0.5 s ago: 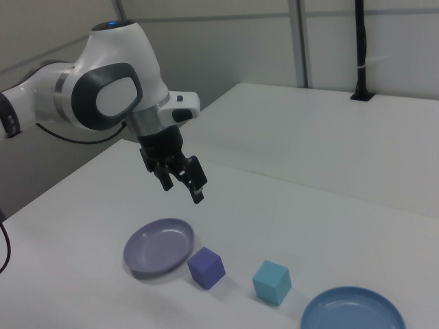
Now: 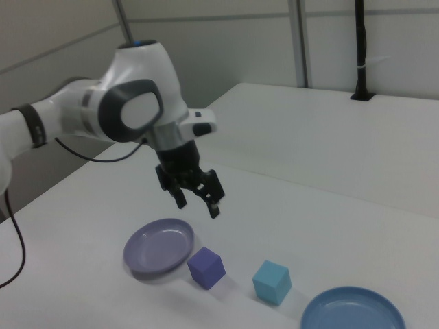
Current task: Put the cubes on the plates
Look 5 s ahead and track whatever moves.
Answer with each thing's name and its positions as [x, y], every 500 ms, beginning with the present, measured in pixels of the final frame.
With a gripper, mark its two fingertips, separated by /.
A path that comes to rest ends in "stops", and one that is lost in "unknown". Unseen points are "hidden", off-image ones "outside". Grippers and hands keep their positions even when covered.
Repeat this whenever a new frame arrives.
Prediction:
light blue cube: [272, 282] [273, 283] [274, 284] [277, 282] [295, 292] [324, 310] [349, 326] stops
gripper: [216, 216]/[186, 208] [268, 254]/[239, 246] [294, 280]/[265, 269] [286, 294]/[262, 285] [312, 276]/[293, 266] outside/[332, 322] [344, 303]/[310, 281] [235, 254]/[212, 237] [217, 274]/[196, 258] [219, 270]/[199, 254] [222, 266]/[201, 249]

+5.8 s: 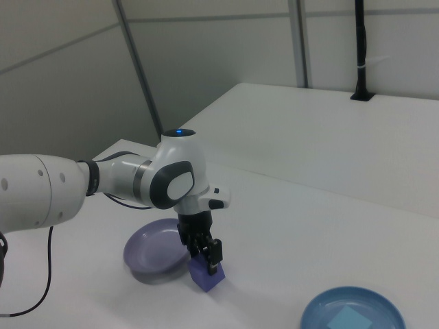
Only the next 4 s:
purple cube: [206, 271] [191, 261] [176, 251] [169, 247] stops
gripper: [213, 273]/[197, 262] [192, 246]/[178, 238] [171, 242]/[155, 237] [173, 223]/[150, 217] [197, 203]/[171, 195] [212, 200]/[185, 188] [210, 200]/[182, 186] stops

